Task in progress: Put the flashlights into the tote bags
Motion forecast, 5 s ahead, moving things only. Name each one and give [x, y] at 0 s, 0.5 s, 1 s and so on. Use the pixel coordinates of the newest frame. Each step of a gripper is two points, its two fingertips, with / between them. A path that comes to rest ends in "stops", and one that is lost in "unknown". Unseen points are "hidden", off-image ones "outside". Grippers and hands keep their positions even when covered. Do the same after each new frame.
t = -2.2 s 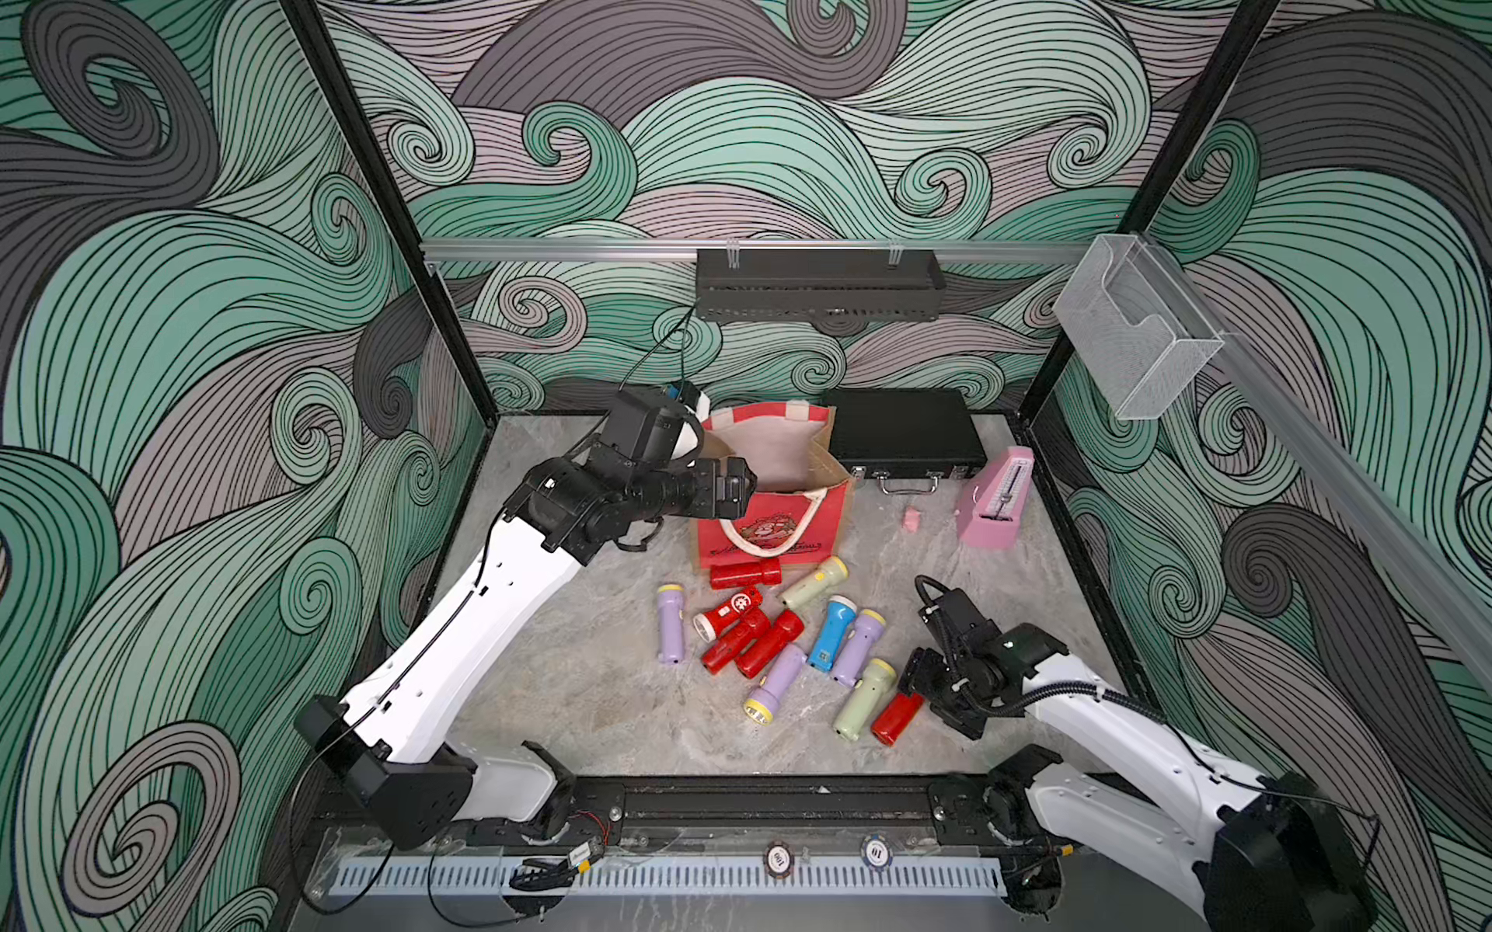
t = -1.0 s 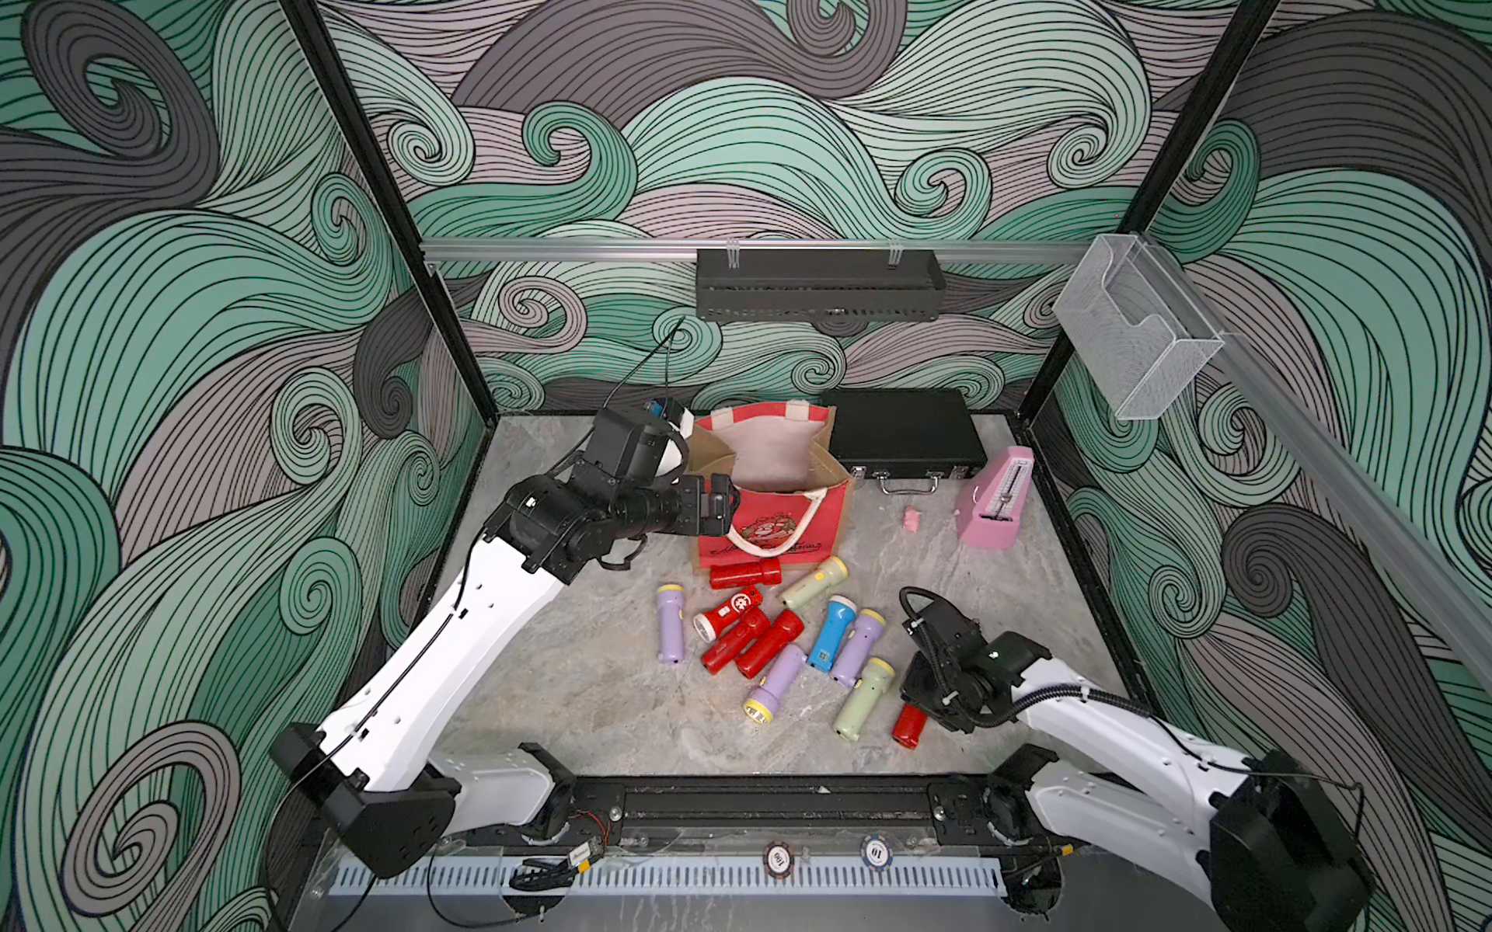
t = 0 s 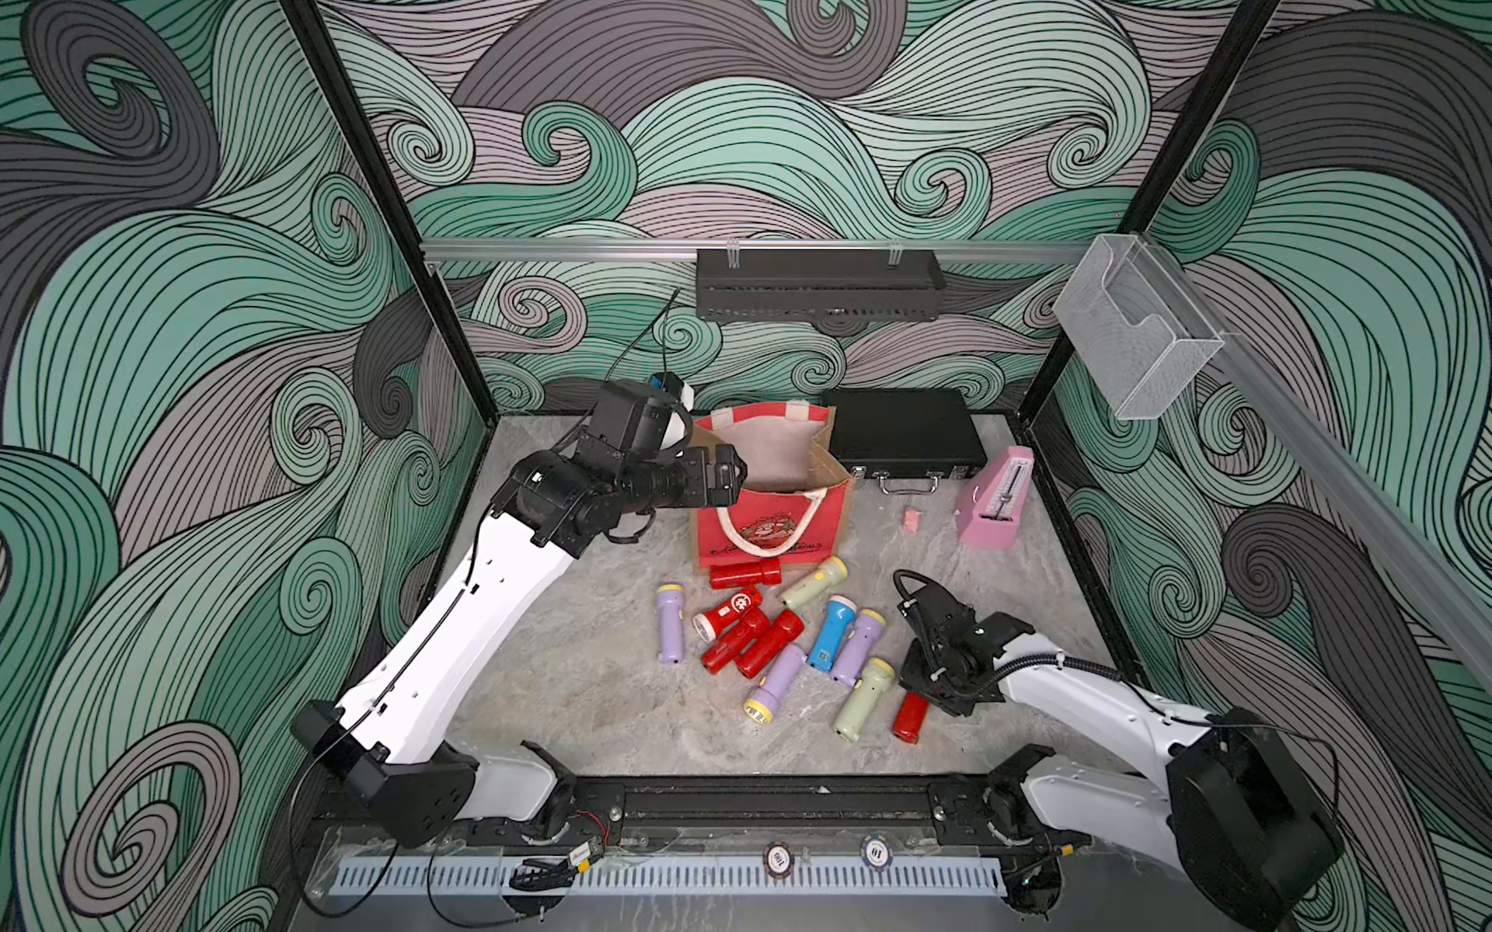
red flashlight: [914, 708] [916, 697] [932, 638] [916, 524] [844, 447] hidden hidden hidden hidden hidden hidden
robot's left gripper: [682, 474]/[745, 472] [674, 478]/[736, 468] [651, 472]/[711, 457] [616, 478]/[675, 458] [617, 512]/[675, 492] [610, 527]/[668, 504] [601, 551]/[658, 523] [598, 553]/[655, 524] [595, 556]/[653, 528] [589, 572]/[648, 544] [593, 581]/[652, 557]
robot's right gripper: [906, 683]/[932, 697] [909, 669]/[935, 683] [923, 608]/[951, 618] [902, 502]/[932, 507] [828, 428]/[856, 427] [782, 402]/[809, 399] [759, 442]/[783, 438] [749, 481]/[773, 477] [749, 495]/[772, 492] [754, 508]/[777, 506] [744, 492]/[788, 488]

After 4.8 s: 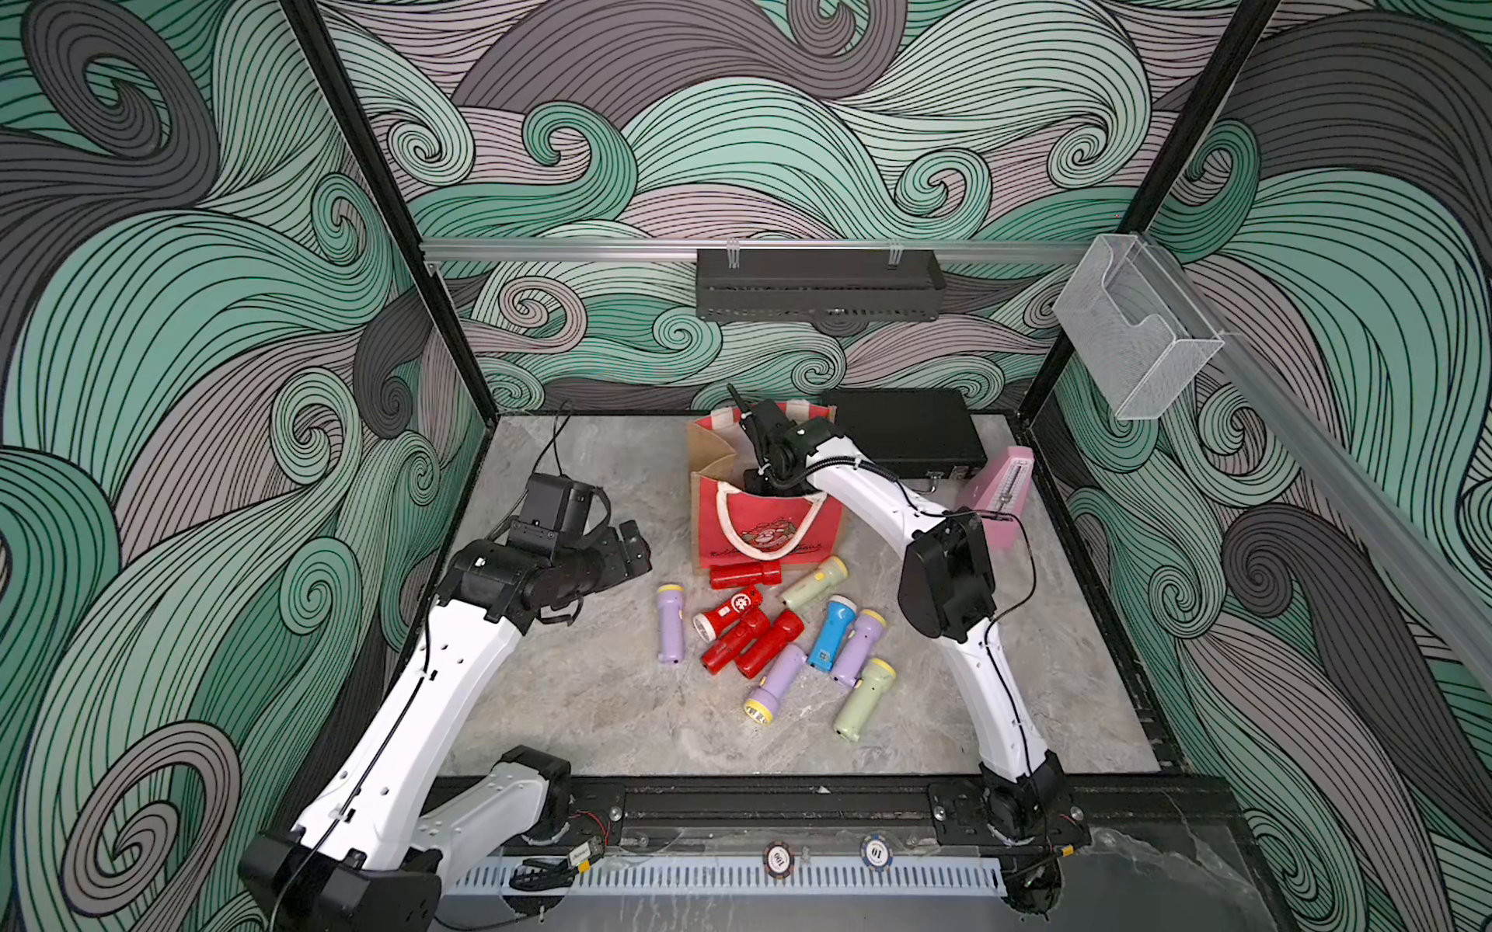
purple flashlight: [669, 622] [669, 622] [669, 622] [669, 622] [669, 623] [669, 624] [669, 624] [660, 624] [646, 591] [662, 512] [730, 436]
robot's left gripper: [588, 576]/[647, 550] [608, 599]/[667, 577] [629, 618]/[678, 601] [642, 633]/[688, 618] [653, 631]/[692, 621] [658, 626]/[688, 618] [661, 630]/[682, 624] [652, 628]/[674, 623] [635, 596]/[658, 590] [648, 511]/[672, 504] [725, 426]/[747, 420]
robot's right gripper: [752, 506]/[776, 503] [748, 458]/[805, 454] [784, 454]/[845, 451] [807, 494]/[868, 493] [818, 489]/[882, 492] [827, 493]/[891, 497] [835, 489]/[899, 494] [837, 488]/[901, 493] [841, 485]/[905, 492] [848, 486]/[912, 494] [864, 483]/[928, 494]

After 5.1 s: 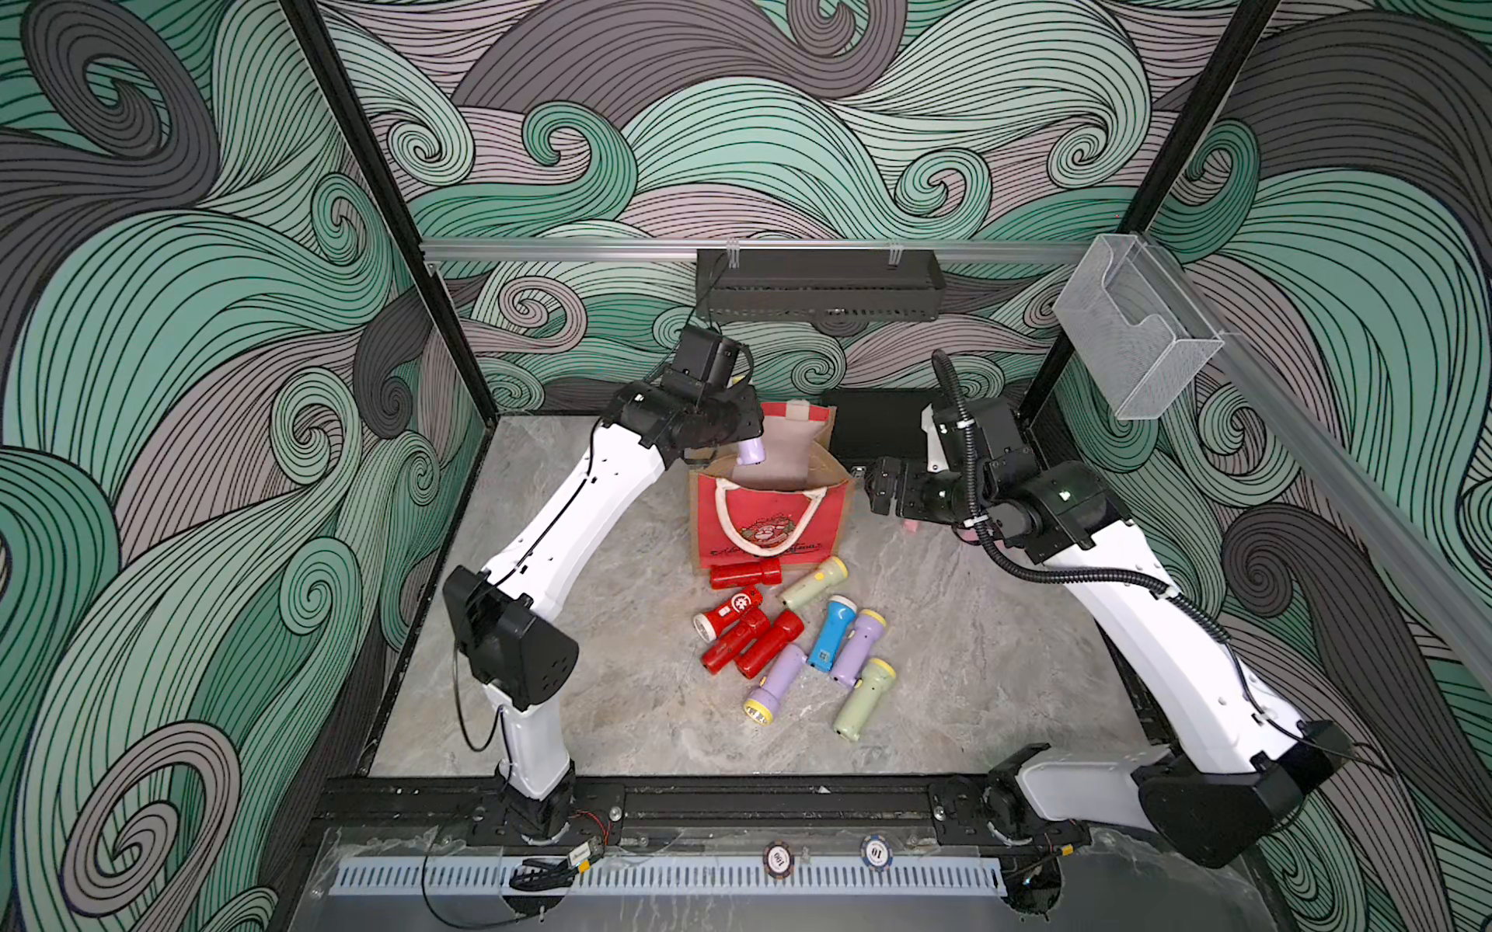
robot's left gripper: [739, 421]/[762, 415] [771, 437]/[793, 435] [771, 466]/[792, 465] [765, 494]/[785, 493] [761, 502]/[784, 502] [754, 460]/[806, 458] [730, 426]/[793, 426] [682, 488]/[747, 492] [655, 512]/[721, 517] [620, 532]/[689, 537] [597, 545]/[667, 551]
robot's right gripper: [868, 485]/[931, 495] [887, 488]/[951, 497] [888, 489]/[952, 498] [896, 496]/[960, 504] [899, 503]/[964, 513] [910, 513]/[976, 526] [897, 557]/[961, 574] [876, 647]/[940, 673] [847, 695]/[910, 713] [832, 706]/[885, 720] [834, 702]/[872, 714]

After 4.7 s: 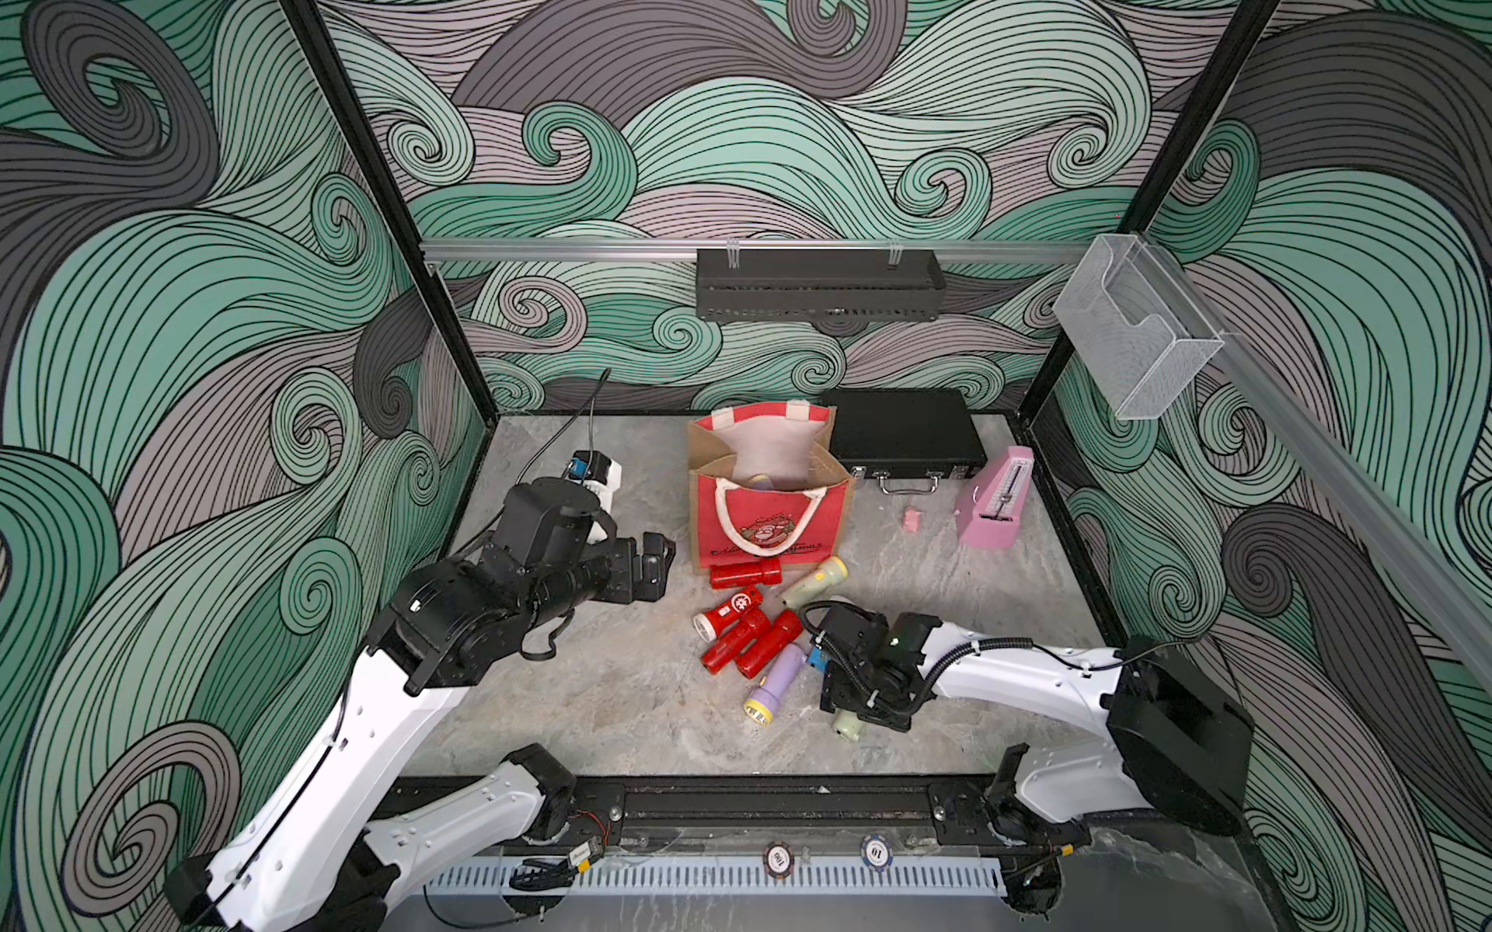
pale green flashlight: [860, 699] [863, 701] [879, 704] [862, 588] [845, 473] [787, 431] [762, 445] [758, 457] hidden hidden hidden
robot's right gripper: [829, 705]/[878, 719] [845, 706]/[873, 715] [867, 707]/[890, 715] [874, 606]/[898, 611] [846, 475]/[871, 472] [776, 440]/[797, 435] [754, 452]/[774, 448] [750, 473]/[769, 469] [751, 492]/[770, 489] [752, 501]/[771, 499] [748, 493]/[778, 489]

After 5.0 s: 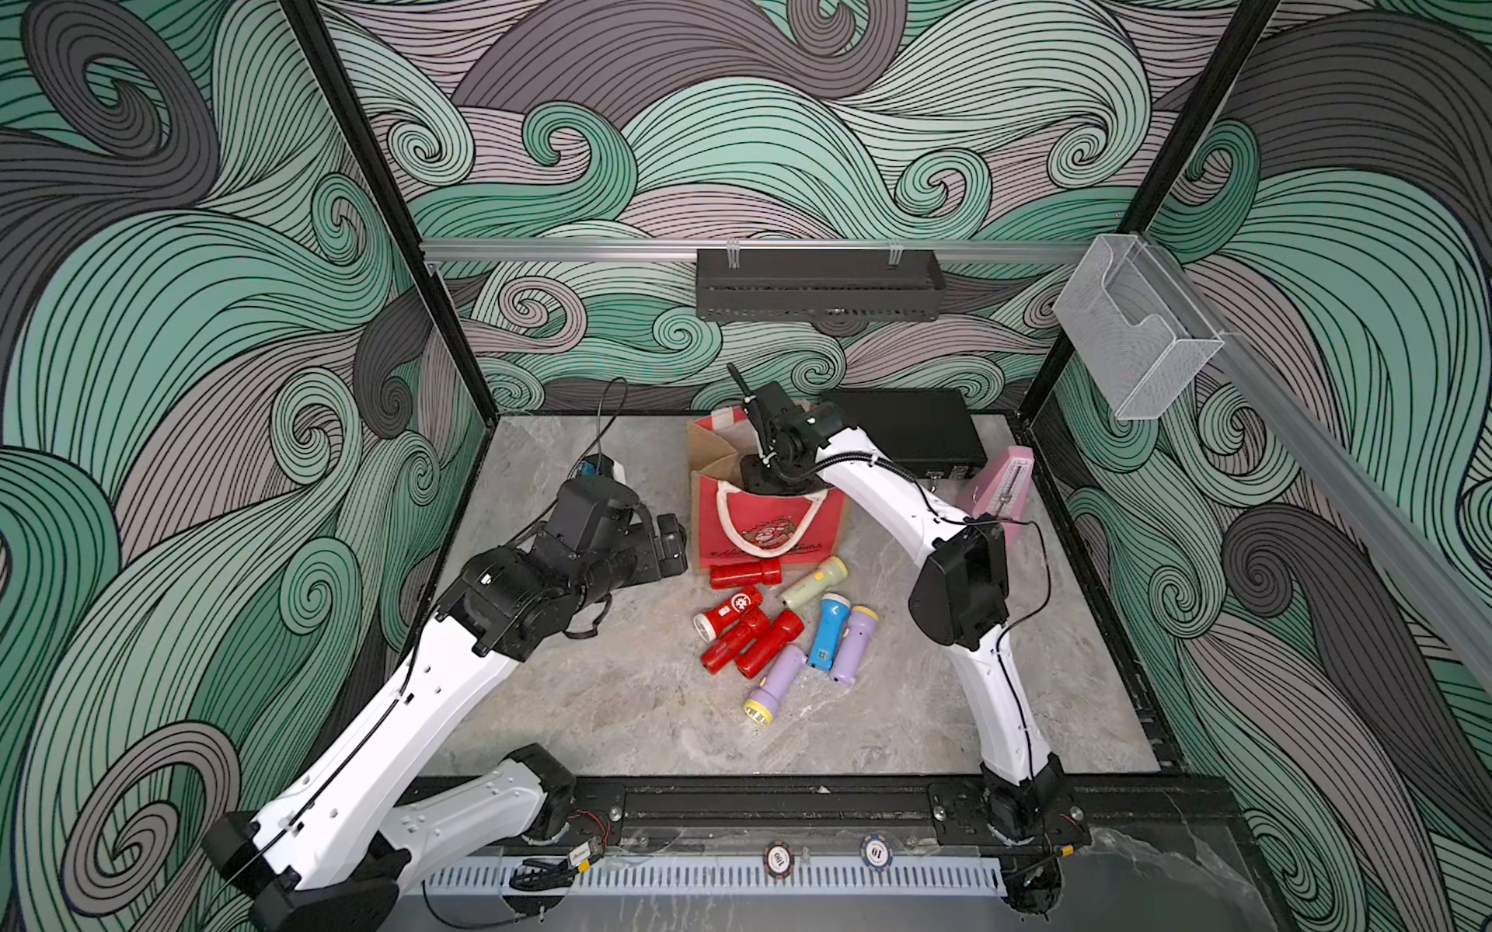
purple flashlight: [853, 643] [853, 643] [853, 643] [853, 643] [853, 643] [853, 643] [854, 644] [860, 648] [870, 651] [887, 637] [907, 567]
robot's left gripper: [618, 547]/[683, 533] [627, 541]/[692, 528] [645, 531]/[709, 522] [666, 531]/[728, 526] [668, 584]/[727, 587] [661, 613]/[720, 616] [661, 610]/[719, 613] [656, 603]/[715, 606] [658, 598]/[717, 599] [659, 594]/[718, 592] [666, 587]/[724, 581]
robot's right gripper: [748, 490]/[779, 487] [742, 455]/[798, 451] [775, 449]/[838, 446] [826, 523]/[894, 523] [854, 629]/[919, 636] [854, 648]/[911, 663] [842, 641]/[891, 655] [844, 647]/[884, 657] [857, 653]/[887, 660] [872, 653]/[893, 657] [893, 557]/[916, 560]

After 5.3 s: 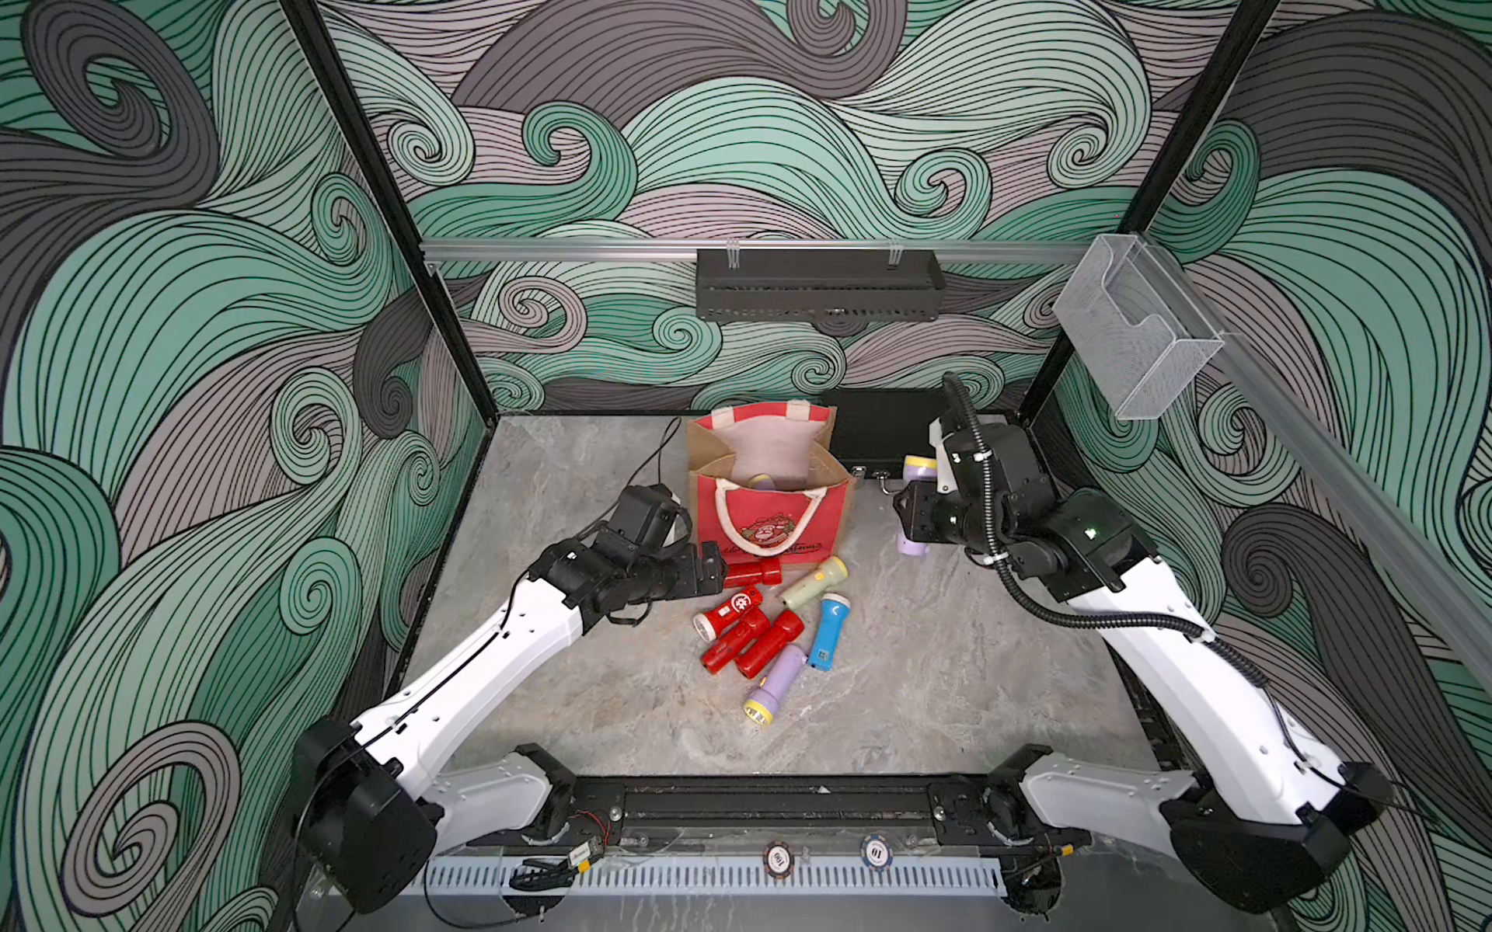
purple flashlight: [916, 506] [837, 429] [790, 442] [762, 450] hidden hidden hidden hidden hidden hidden hidden
robot's left gripper: [669, 579]/[726, 570] [659, 581]/[715, 569] [645, 589]/[703, 573] [642, 595]/[700, 578] [649, 607]/[705, 591] [640, 617]/[695, 598] [648, 611]/[701, 588] [670, 607]/[712, 582] [691, 603]/[725, 578] [706, 585]/[729, 562] [707, 587]/[720, 574]
robot's right gripper: [895, 502]/[920, 503] [821, 428]/[844, 426] [756, 435]/[777, 432] [749, 466]/[769, 463] [749, 492]/[768, 491] [748, 490]/[767, 490] [743, 473]/[779, 472] [757, 436]/[804, 437] [798, 446]/[860, 446] [833, 452]/[896, 455] [840, 451]/[903, 455]

